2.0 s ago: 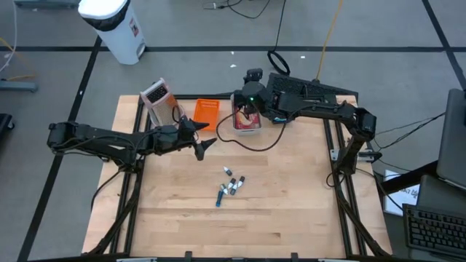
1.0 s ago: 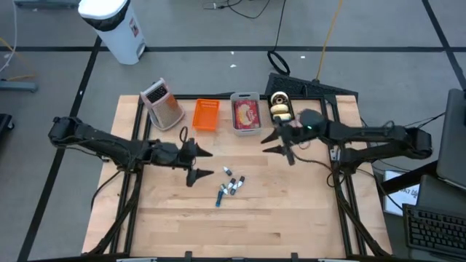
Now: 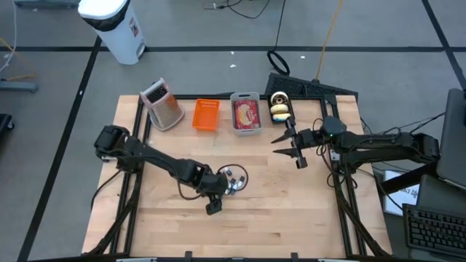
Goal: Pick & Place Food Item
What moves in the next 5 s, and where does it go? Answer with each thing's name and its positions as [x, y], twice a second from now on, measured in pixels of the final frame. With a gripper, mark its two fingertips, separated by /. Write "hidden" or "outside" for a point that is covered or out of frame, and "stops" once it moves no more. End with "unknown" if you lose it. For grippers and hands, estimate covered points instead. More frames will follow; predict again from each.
robot's left gripper: [217, 189]/[221, 204] [223, 183]/[221, 200] [222, 190]/[218, 207] [215, 186]/[223, 201] [212, 190]/[223, 202] [212, 192]/[218, 198] [211, 185]/[213, 189] [204, 161]/[205, 163] [189, 142]/[194, 151] [183, 146]/[189, 154] [190, 151]/[196, 159]

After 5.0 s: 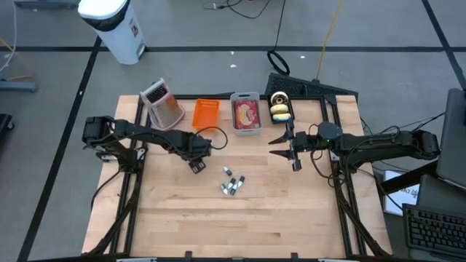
robot's left gripper: [190, 151]/[196, 159] [195, 156]/[201, 163] [196, 158]/[201, 163] [209, 156]/[210, 158] [214, 123]/[215, 124] [207, 112]/[208, 112] [207, 115]/[208, 116] [207, 115]/[208, 116] [204, 113]/[210, 117] [217, 130]/[220, 137] [222, 180]/[218, 190]

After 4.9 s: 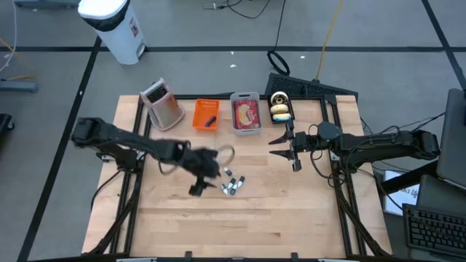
small white tube with dark cap: [224, 189] [224, 189] [226, 190] [227, 187] [223, 171] [211, 139] [203, 116] stops
robot's left gripper: [221, 175]/[217, 186] [226, 182]/[222, 192] [225, 185]/[222, 193] [226, 187]/[225, 190] [223, 171]/[223, 174] [211, 133]/[212, 135] [202, 119]/[204, 120] [204, 117]/[206, 118] [200, 114]/[207, 117] [220, 140]/[221, 150] [228, 159]/[227, 171]

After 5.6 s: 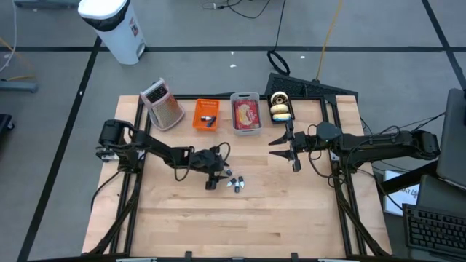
small white tube with dark cap: [228, 171] [228, 171] [228, 171] [229, 170] [232, 167] [213, 126] [208, 122] hidden [204, 122] stops
robot's left gripper: [229, 166]/[228, 177] [228, 168]/[227, 175] [226, 169]/[226, 174] [226, 168]/[226, 171] [230, 166]/[230, 168] [213, 128]/[214, 130] [199, 116]/[200, 116] [200, 118]/[203, 119] [207, 124]/[212, 131] [220, 164]/[222, 174] [234, 180]/[237, 189]

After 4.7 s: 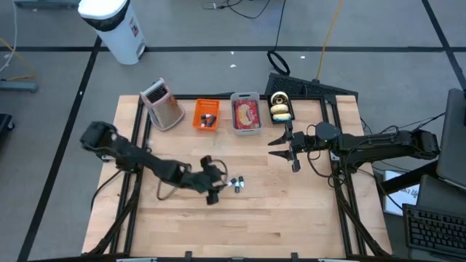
small white tube with dark cap: [232, 182] [232, 182] hidden hidden [229, 178] hidden hidden hidden hidden [210, 116] [210, 116]
robot's left gripper: [226, 173]/[228, 183] [233, 177]/[236, 187] [227, 175]/[230, 184] [229, 178]/[229, 187] [227, 177]/[228, 180] [210, 136]/[211, 139] [201, 117]/[203, 119] [206, 119]/[208, 121] [201, 116]/[206, 119] [210, 121]/[215, 128] [229, 172]/[229, 183]

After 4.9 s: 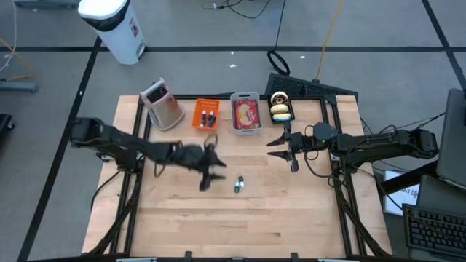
small white tube with dark cap: [237, 187] hidden hidden [235, 187] [235, 188] [234, 188] [233, 184] [228, 172] [219, 150] [210, 128] [204, 115]
robot's left gripper: [227, 164]/[226, 175] [240, 189]/[239, 200] [237, 190]/[237, 200] [227, 178]/[229, 188] [231, 181]/[230, 192] [234, 183]/[233, 194] [233, 186]/[233, 189] [229, 166]/[229, 169] [213, 129]/[214, 132] [205, 115]/[207, 116] [204, 113]/[208, 115]

